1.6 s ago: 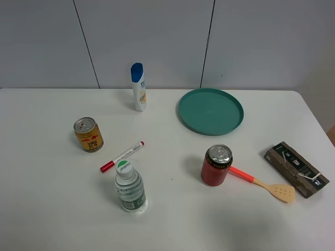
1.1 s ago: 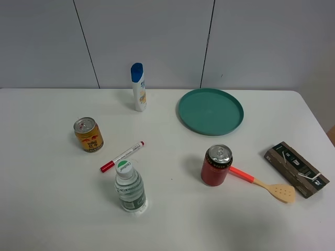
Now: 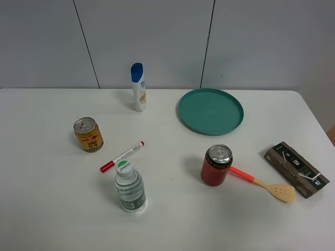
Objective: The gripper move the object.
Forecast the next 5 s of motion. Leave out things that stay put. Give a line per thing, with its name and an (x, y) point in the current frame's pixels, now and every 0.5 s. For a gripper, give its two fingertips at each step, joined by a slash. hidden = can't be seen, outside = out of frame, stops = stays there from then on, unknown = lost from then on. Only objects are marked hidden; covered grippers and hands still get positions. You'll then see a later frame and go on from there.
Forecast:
dark brown coffee capsule box: (297, 169) (297, 169) (297, 169) (297, 169) (297, 169) (297, 169) (297, 169) (296, 169) (294, 169) (293, 168) (291, 154)
black robot gripper: outside outside (317, 181)/(318, 178) (305, 167)/(307, 165) (309, 157)/(311, 155) (302, 162)/(306, 159) (293, 166)/(303, 160) (286, 168)/(299, 160) (281, 166)/(295, 158) (276, 164)/(290, 155) (274, 149)/(290, 142)

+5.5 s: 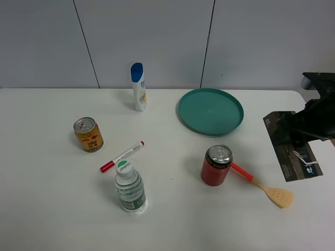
dark brown coffee capsule box: (293, 146) (295, 149) (273, 125) (260, 84) (223, 65) (186, 48) (167, 108) (160, 120) (158, 122) (156, 124) (151, 131)
black robot gripper: (272, 140)/(291, 134) (272, 141)/(292, 133) (255, 116)/(275, 110) (245, 77)/(263, 75) (210, 65)/(227, 59) (176, 56)/(192, 46) (161, 116)/(170, 105) (156, 131)/(163, 118) (155, 135)/(162, 119) (151, 134)/(160, 120) (143, 129)/(155, 121)

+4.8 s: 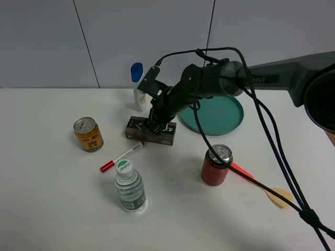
black robot gripper: (146, 133)/(156, 123) (138, 121)/(152, 116) (135, 108)/(152, 108) (164, 95)/(172, 95) (237, 78)/(241, 78) outside outside outside outside outside outside

